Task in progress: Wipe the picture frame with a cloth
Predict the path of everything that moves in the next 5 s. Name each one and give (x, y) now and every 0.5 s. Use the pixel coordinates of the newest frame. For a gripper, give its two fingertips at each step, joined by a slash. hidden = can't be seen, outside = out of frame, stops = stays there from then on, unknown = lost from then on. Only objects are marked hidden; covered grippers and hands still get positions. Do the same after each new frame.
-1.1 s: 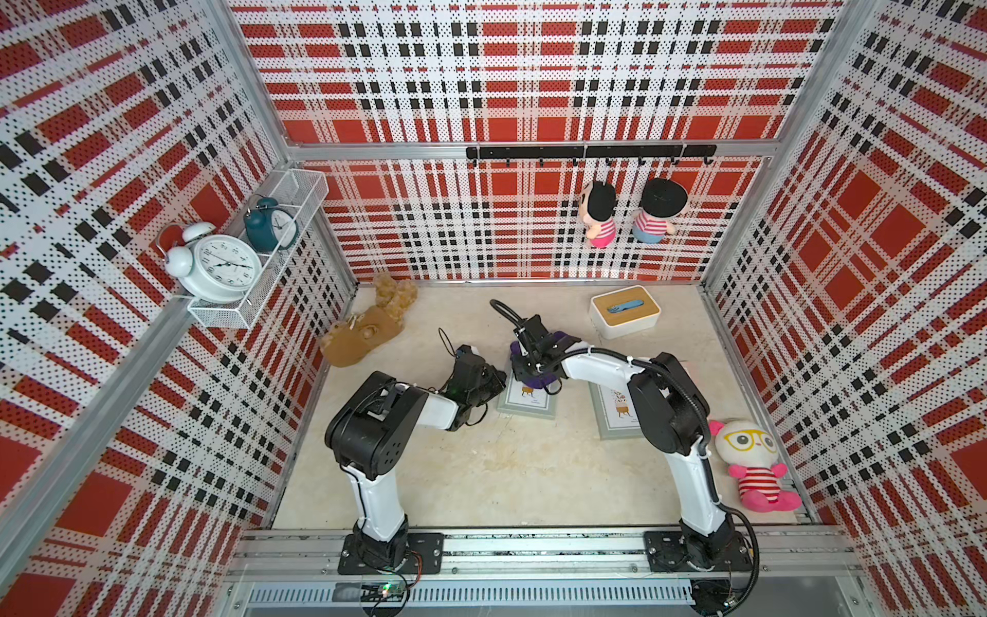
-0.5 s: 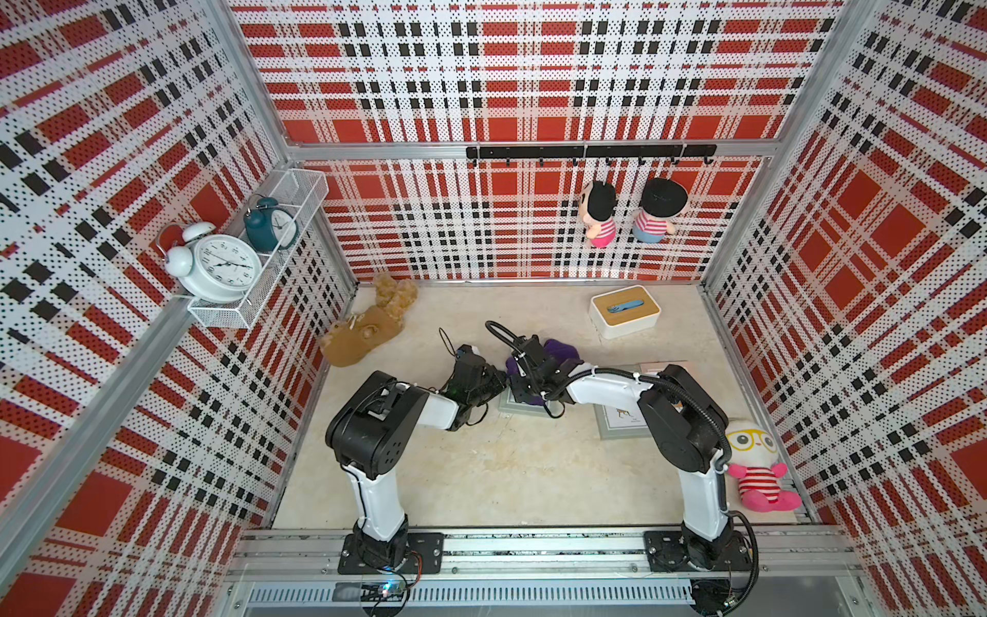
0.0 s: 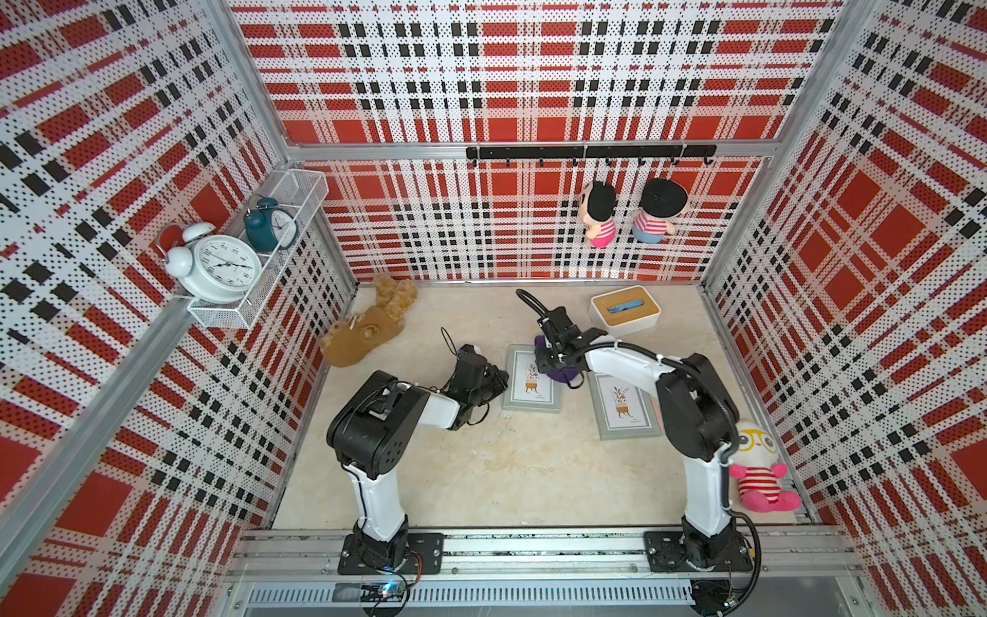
purple cloth: (557, 358) (559, 365) (554, 367) (554, 357) (551, 354) (544, 355) (554, 360) (547, 352) (511, 335) (483, 345) (473, 352)
robot's left gripper: (505, 380)/(508, 378) (505, 380)/(508, 378) (505, 380)/(509, 378) (506, 380)/(510, 378) (507, 379)/(510, 377) (507, 379)/(510, 377) (507, 379)/(510, 377) (508, 375)/(521, 368) (468, 342)/(489, 323) (468, 342)/(482, 322) (468, 342)/(471, 339)
robot's right gripper: (545, 359)/(548, 359) (538, 387)/(542, 387) (538, 371)/(541, 370) (541, 396)/(544, 394) (523, 359)/(526, 358) (525, 364)/(528, 364) (533, 390)/(536, 389) (557, 337)/(561, 337) (509, 327)/(511, 328) (481, 338)/(482, 339) (477, 352)/(493, 349)

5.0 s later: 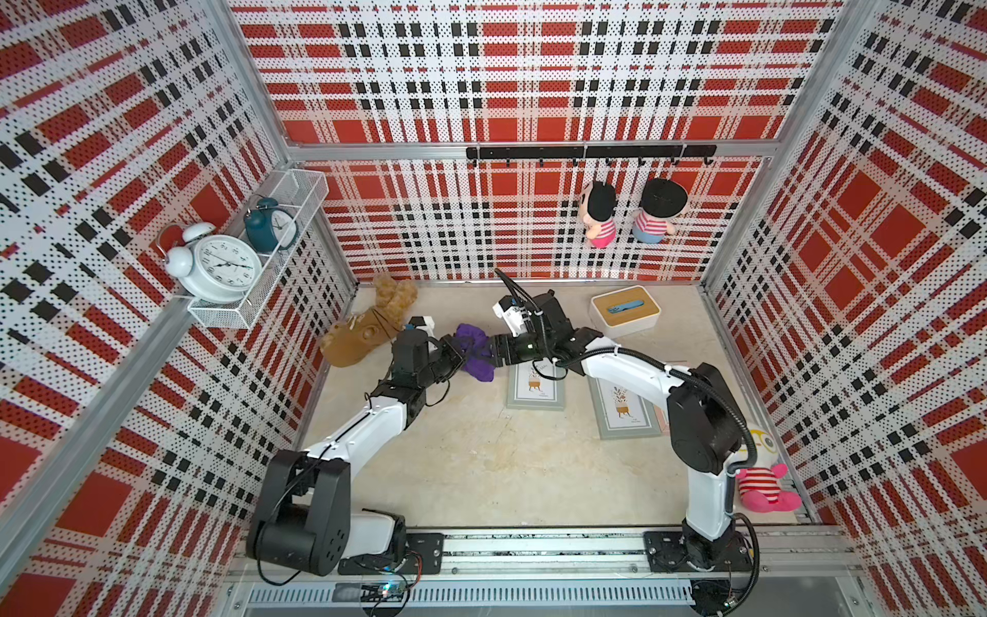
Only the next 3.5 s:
purple cloth: (473, 352) (465, 349) (457, 347) stops
robot's left gripper: (468, 342)/(470, 339) (444, 337)/(460, 324) (409, 309)/(441, 292) (363, 372)/(397, 349) (349, 390)/(387, 368) (363, 379)/(402, 366) (367, 373)/(405, 360) (367, 365)/(406, 352)
robot's right gripper: (477, 352)/(493, 349) (558, 331)/(594, 331) (607, 311)/(649, 319) (664, 346)/(707, 357) (667, 370)/(709, 380) (650, 361)/(690, 365) stops

